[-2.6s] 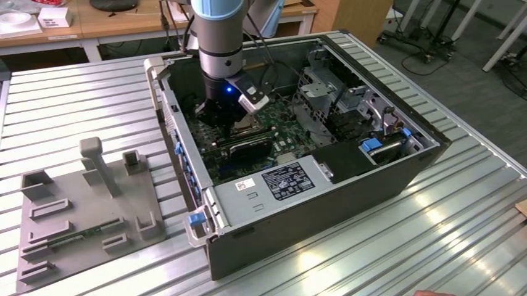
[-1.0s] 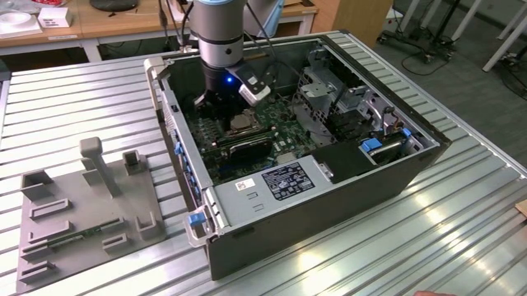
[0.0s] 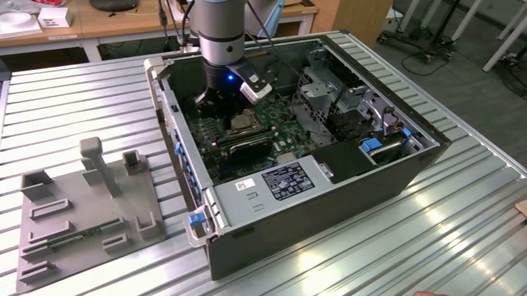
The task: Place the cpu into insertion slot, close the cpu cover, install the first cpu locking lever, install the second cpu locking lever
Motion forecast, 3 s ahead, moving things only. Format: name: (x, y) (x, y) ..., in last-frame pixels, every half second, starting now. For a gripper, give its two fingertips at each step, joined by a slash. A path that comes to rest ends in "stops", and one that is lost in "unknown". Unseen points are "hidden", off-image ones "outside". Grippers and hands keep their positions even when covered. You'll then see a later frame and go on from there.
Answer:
gripper: (228, 129)/(228, 129) (232, 128)/(232, 128) (238, 126)/(237, 126) (243, 124)/(243, 124) (243, 122)/(243, 122) stops

